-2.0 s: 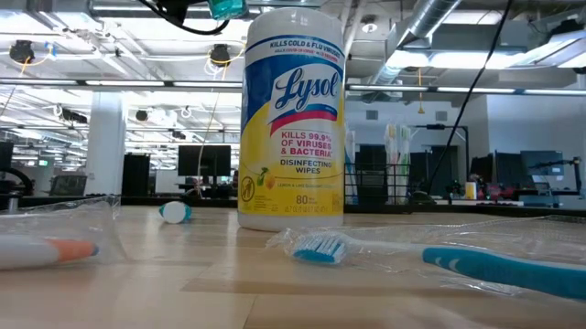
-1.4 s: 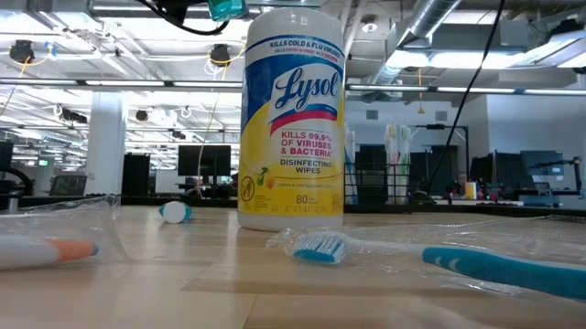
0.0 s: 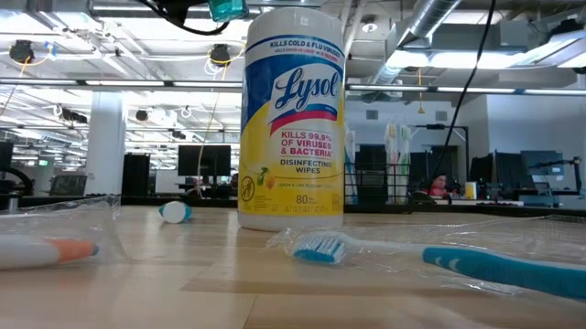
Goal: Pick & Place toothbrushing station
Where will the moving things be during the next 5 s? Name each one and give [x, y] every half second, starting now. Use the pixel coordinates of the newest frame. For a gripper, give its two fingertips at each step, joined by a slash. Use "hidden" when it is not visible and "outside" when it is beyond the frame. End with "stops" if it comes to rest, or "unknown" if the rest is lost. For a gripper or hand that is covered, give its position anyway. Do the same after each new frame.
small teal mouthwash bottle with white cap: [227, 4] [227, 5] [227, 5] [236, 1] [278, 1] [317, 2] [337, 41] [355, 84] [368, 112] [377, 126] [377, 137]
robot's right gripper: outside outside outside outside outside outside [327, 27]/[331, 30] [339, 76]/[343, 78] [351, 101]/[355, 102] [361, 113]/[365, 114] [361, 124]/[365, 125]

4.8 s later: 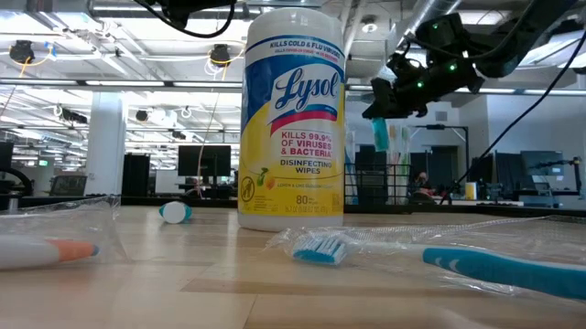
small teal mouthwash bottle with white cap: [379, 130] [375, 146] [376, 151] [381, 157] [386, 162] [387, 163] [386, 166] [380, 175] [373, 175] [373, 176] [374, 186]
robot's left gripper: outside outside [239, 5]/outside [240, 22]/[239, 16] [243, 23]/[241, 17] [243, 22]/[242, 16] [244, 21]/[242, 16] [244, 21]/[242, 15] [243, 25]/[241, 19] stops
robot's right gripper: [364, 115]/[368, 116] [360, 133]/[364, 133] [362, 139]/[366, 140] [371, 145]/[375, 146] [372, 145]/[376, 147] [373, 150]/[378, 151] [373, 150]/[378, 151] [367, 163]/[371, 164] [358, 163]/[362, 164] [355, 162]/[361, 165] [354, 159]/[359, 161]

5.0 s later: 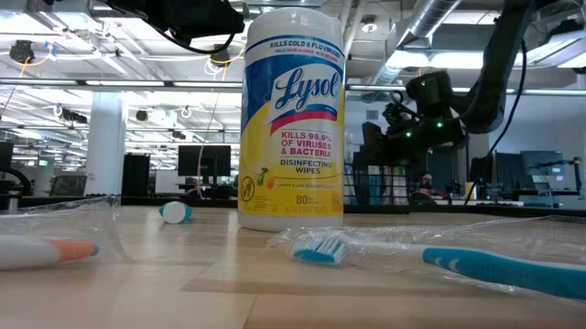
robot's left gripper: [242, 26]/[241, 21] [242, 26]/[241, 21] [236, 29]/[234, 24] [197, 71]/[194, 70] [182, 152]/[175, 154] [192, 159]/[174, 167] [195, 165]/[164, 176] [194, 179]/[164, 188] [185, 195]/[154, 203] [191, 197]/[162, 203] [177, 213]/[148, 219]
robot's right gripper: [354, 159]/[359, 161] [356, 139]/[361, 142] [357, 123]/[361, 125] [359, 110]/[362, 113] [355, 107]/[358, 110] [355, 107]/[358, 111] [356, 112]/[359, 115] stops

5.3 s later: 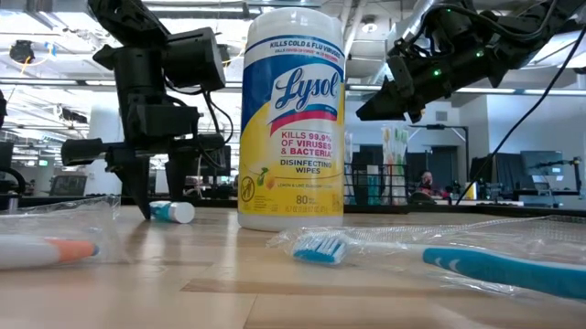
small teal mouthwash bottle with white cap: [170, 212] [175, 208] [180, 204] [186, 205] [191, 208] [194, 207] [197, 192] [205, 117] [212, 43] hidden [319, 9]
robot's left gripper: [174, 214]/[151, 219] [176, 212]/[155, 217] [175, 201]/[160, 204] [175, 200]/[166, 202] [187, 206]/[172, 210] [184, 211]/[171, 215] [184, 204]/[177, 206] [199, 144]/[193, 145] [204, 65]/[200, 62] outside outside
robot's right gripper: [356, 114]/[359, 117] [357, 116]/[360, 119] [357, 116]/[360, 119] [357, 116]/[360, 119] [357, 116]/[360, 119] [357, 117]/[360, 120] [357, 117]/[360, 120] [358, 118]/[361, 121] [355, 112]/[358, 115] [348, 89]/[350, 93] [343, 27]/[343, 34]

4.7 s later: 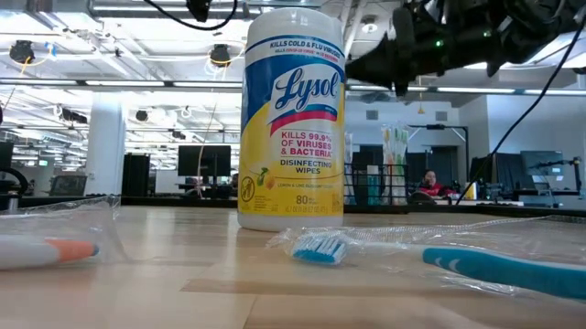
small teal mouthwash bottle with white cap: hidden [319, 9] [300, 1] [310, 1] [333, 1] [348, 3] [348, 3] [348, 3] [348, 4] [353, 19] [361, 43]
robot's left gripper: outside outside outside outside outside [352, 3]/outside [352, 4]/outside [352, 6]/outside outside outside outside
robot's right gripper: [344, 70]/[346, 75] [346, 5]/[345, 13] outside outside outside outside outside outside outside outside outside

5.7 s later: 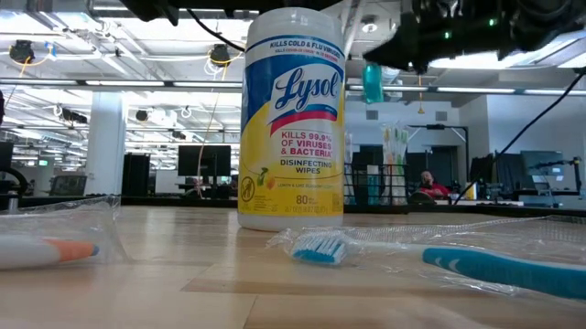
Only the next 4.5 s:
small teal mouthwash bottle with white cap: [374, 186] [374, 186] [374, 186] [374, 186] [374, 186] [373, 186] [368, 186] [363, 185] stops
small teal mouthwash bottle with white cap: [373, 77] [376, 102] [369, 128] [366, 141] [368, 142] [374, 150] [374, 158] [371, 170] stops
robot's right gripper: [363, 54]/[365, 56] [369, 85]/[373, 87] [363, 112]/[366, 114] [360, 123]/[363, 125] [363, 124]/[367, 126] [366, 134]/[370, 135] [366, 141]/[370, 142] [363, 159]/[367, 160] [357, 160]/[361, 162] [355, 160]/[361, 163]

